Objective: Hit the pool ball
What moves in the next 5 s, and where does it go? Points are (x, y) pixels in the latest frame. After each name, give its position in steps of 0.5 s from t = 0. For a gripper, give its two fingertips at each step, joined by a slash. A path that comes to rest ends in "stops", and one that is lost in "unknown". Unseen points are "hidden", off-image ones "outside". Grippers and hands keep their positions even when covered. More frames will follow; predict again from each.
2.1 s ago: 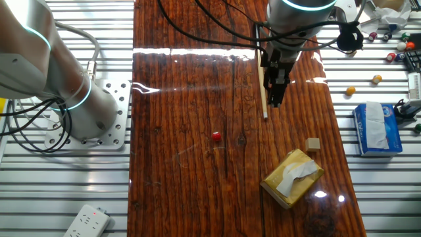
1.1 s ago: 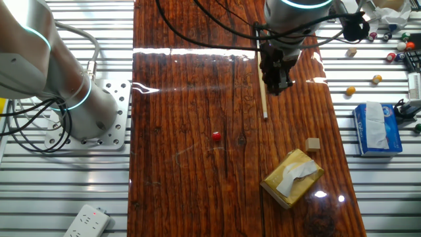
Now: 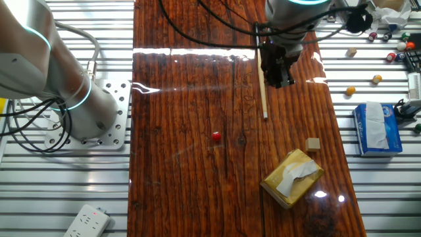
gripper: (269, 84)/(269, 84) (272, 78)/(272, 78) (278, 73)/(278, 73) (278, 73)/(278, 73) (277, 73)/(277, 73) (277, 73)/(277, 73) (277, 73)/(277, 73) (277, 73)/(277, 73) (278, 71)/(278, 71) (284, 50)/(284, 50) (280, 30)/(280, 30)

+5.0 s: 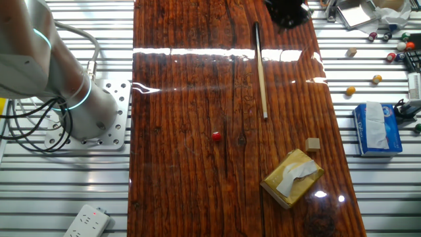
gripper: (280, 30)/(280, 30) (277, 18)/(277, 18) (270, 19)/(276, 21) (269, 25)/(275, 26) (267, 29)/(273, 30) (264, 33)/(270, 34) (261, 34)/(267, 34) (261, 34)/(267, 34) (260, 34)/(266, 35) (257, 35)/(262, 36) (256, 36)/(262, 36)

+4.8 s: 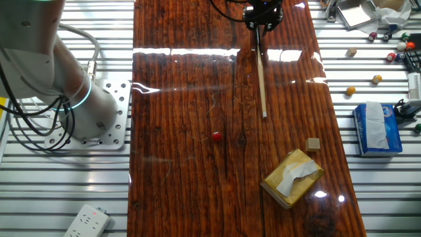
wooden pool cue with black handle: (261, 69) (259, 69) (255, 68) (252, 67) (250, 65) (249, 66) (247, 66) (245, 68) (245, 70) (244, 71) (244, 74)

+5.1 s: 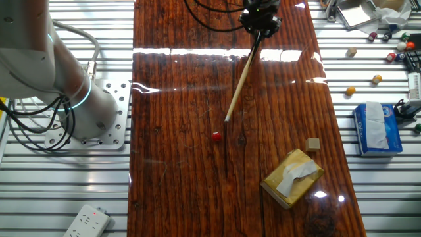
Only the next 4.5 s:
wooden pool cue with black handle: (244, 75) (243, 80) (239, 82) (238, 83) stops
red pool ball: (216, 136) (216, 136) (216, 136) (216, 136) (212, 138) (209, 140) stops
gripper: (256, 40)/(261, 41) (254, 44)/(259, 45) (251, 45)/(256, 46) stops

